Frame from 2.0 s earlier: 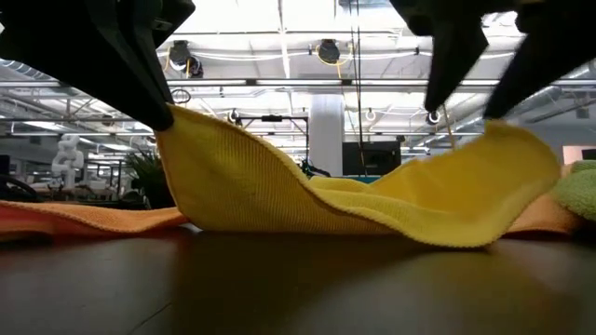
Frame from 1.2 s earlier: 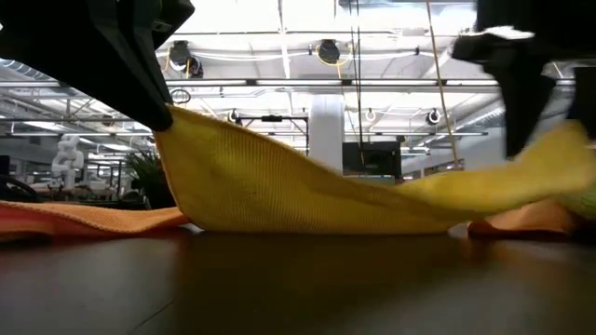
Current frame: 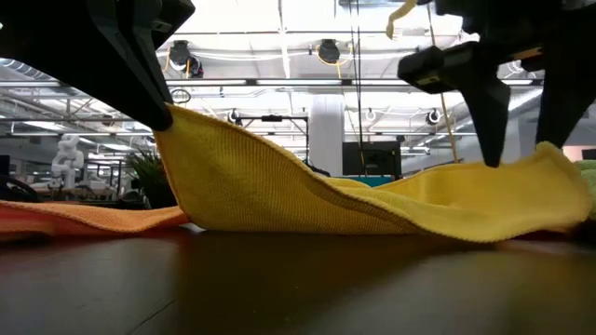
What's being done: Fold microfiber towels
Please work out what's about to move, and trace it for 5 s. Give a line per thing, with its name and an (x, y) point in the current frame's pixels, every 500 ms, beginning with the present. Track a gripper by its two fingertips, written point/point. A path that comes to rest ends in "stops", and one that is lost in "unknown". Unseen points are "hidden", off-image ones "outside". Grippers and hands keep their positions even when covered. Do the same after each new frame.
yellow microfiber towel: (354, 186) (357, 189) (359, 190) (359, 190) (333, 152) (290, 103) (280, 107) (293, 107) (328, 121) (323, 150) (320, 172)
left gripper: (166, 128)/(173, 114) (164, 128)/(172, 114) (164, 128)/(171, 114) (164, 128)/(171, 114) outside outside outside outside outside outside (211, 85)/(214, 81)
right gripper: (493, 167)/(544, 158) (526, 187)/(581, 183) (564, 202)/(594, 199) (580, 198)/(594, 193) outside outside outside outside outside outside (419, 84)/(422, 87)

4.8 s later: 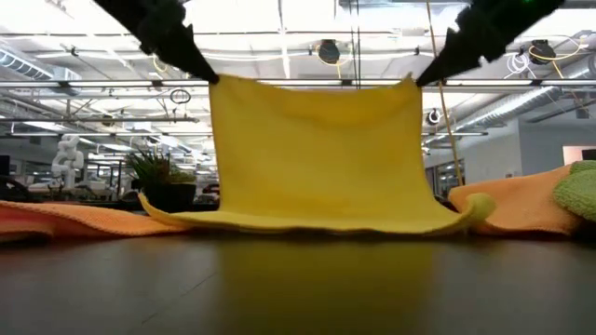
yellow microfiber towel: (319, 167) (320, 179) (324, 195) (326, 216) (331, 218) stops
left gripper: (215, 82)/(218, 78) (205, 90)/(208, 86) (189, 144)/(194, 139) (170, 160)/(180, 154) (193, 112)/(199, 107) (260, 117)/(264, 113) (318, 123)/(323, 116) (324, 152)/(328, 146) (325, 144)/(332, 138) (330, 141)/(337, 134) (328, 150)/(335, 141)
right gripper: (416, 82)/(419, 86) (424, 87)/(426, 90) (461, 124)/(465, 130) (468, 110)/(497, 149) (412, 148)/(417, 154) (370, 109)/(368, 121) (370, 106)/(366, 116) (389, 113)/(387, 120) (389, 114)/(388, 122) (392, 122)/(392, 132) (385, 136)/(386, 147)

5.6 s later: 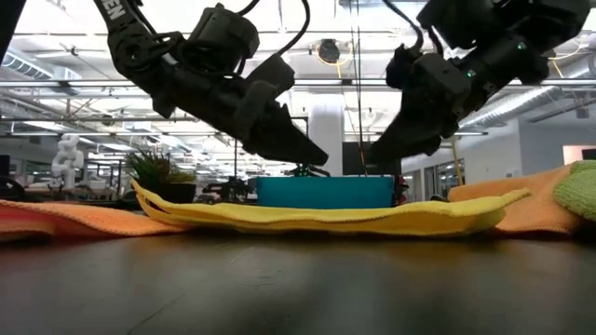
yellow microfiber towel: (331, 218) (331, 218) (333, 218) (333, 218) (326, 218) (330, 216) (345, 205) (348, 200) (348, 200) (348, 200) (346, 194)
left gripper: (322, 164)/(328, 156) (307, 185)/(313, 177) (283, 210)/(289, 205) (280, 215)/(284, 211) (277, 215)/(282, 211) (316, 169)/(321, 163) (348, 127)/(352, 117) (369, 117)/(369, 110) (388, 144)/(380, 147) (381, 164)/(379, 157) (370, 157)/(375, 151)
right gripper: (366, 152)/(367, 163) (410, 205)/(416, 209) (431, 204)/(439, 209) (433, 204)/(443, 208) (439, 202)/(446, 207) (418, 191)/(422, 195) (384, 160)/(387, 165) (379, 143)/(383, 149) (381, 143)/(385, 149) (385, 146)/(386, 152) (397, 141)/(392, 150)

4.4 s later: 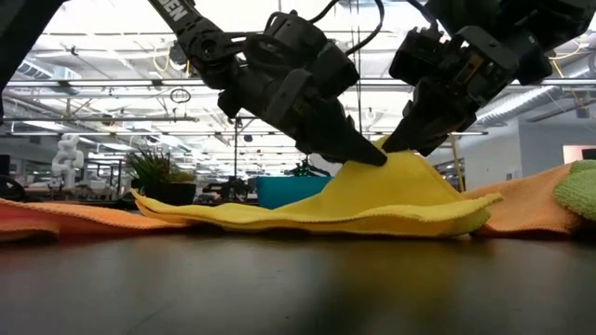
yellow microfiber towel: (348, 200) (348, 197) (337, 183) (333, 179) (329, 178) (326, 177) (322, 145) (321, 108) (329, 100) (335, 147) (307, 175)
left gripper: (383, 164)/(380, 156) (372, 164)/(376, 157) (366, 131)/(370, 126) (363, 124)/(367, 119) (360, 122)/(365, 118) (358, 121)/(362, 117) outside outside outside (283, 21)/(287, 19) (271, 110)/(274, 107)
right gripper: (382, 146)/(386, 152) (396, 143)/(388, 152) (402, 132)/(408, 142) (410, 144)/(415, 151) (418, 160)/(418, 165) (426, 177)/(422, 180) (410, 110)/(410, 114) (400, 18)/(403, 19) outside (396, 22)/(398, 23) (368, 113)/(371, 118)

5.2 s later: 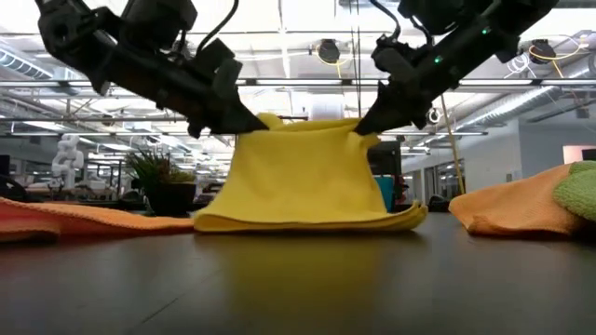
yellow microfiber towel: (307, 181) (310, 184) (310, 187) (312, 195) (312, 201) (315, 206) (324, 209) (338, 210) (331, 211) stops
left gripper: (266, 130)/(269, 128) (269, 144)/(273, 141) (260, 147)/(263, 143) (252, 172)/(256, 167) (244, 189)/(247, 178) (243, 162)/(246, 151) (248, 136)/(253, 130) (250, 196)/(253, 191) (262, 181)/(267, 174) (233, 208)/(244, 196) (240, 198)/(248, 190)
right gripper: (354, 129)/(358, 134) (362, 124)/(365, 129) (374, 146)/(379, 152) (382, 166)/(387, 172) (389, 170)/(396, 177) (380, 169)/(385, 178) (366, 177)/(369, 185) (383, 202)/(387, 207) (372, 196)/(376, 202) (372, 196)/(376, 202) (369, 184)/(372, 195)

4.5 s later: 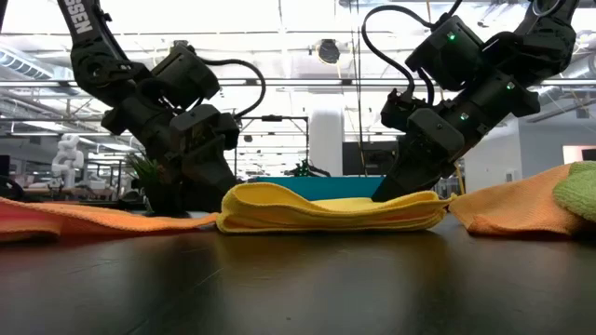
yellow microfiber towel: (331, 211) (332, 209) (333, 207) (331, 200) (325, 194) (322, 193) (326, 141) (322, 146) (319, 151) (317, 160) (326, 182)
left gripper: (233, 208)/(244, 196) (240, 198)/(248, 190) (247, 188)/(252, 184) (269, 173)/(272, 169) (273, 164)/(277, 159) (273, 162)/(277, 157) (274, 112)/(277, 107) (273, 120)/(276, 116) (272, 128)/(275, 124) (270, 141)/(273, 138) (263, 173)/(266, 169)
right gripper: (372, 196)/(376, 202) (369, 184)/(372, 195) (366, 173)/(367, 188) (375, 170)/(385, 190) (396, 185)/(397, 196) (399, 190)/(400, 196) (372, 104)/(375, 109) (366, 116)/(369, 120) (360, 127)/(363, 130) (357, 142)/(360, 145) (366, 174)/(370, 178)

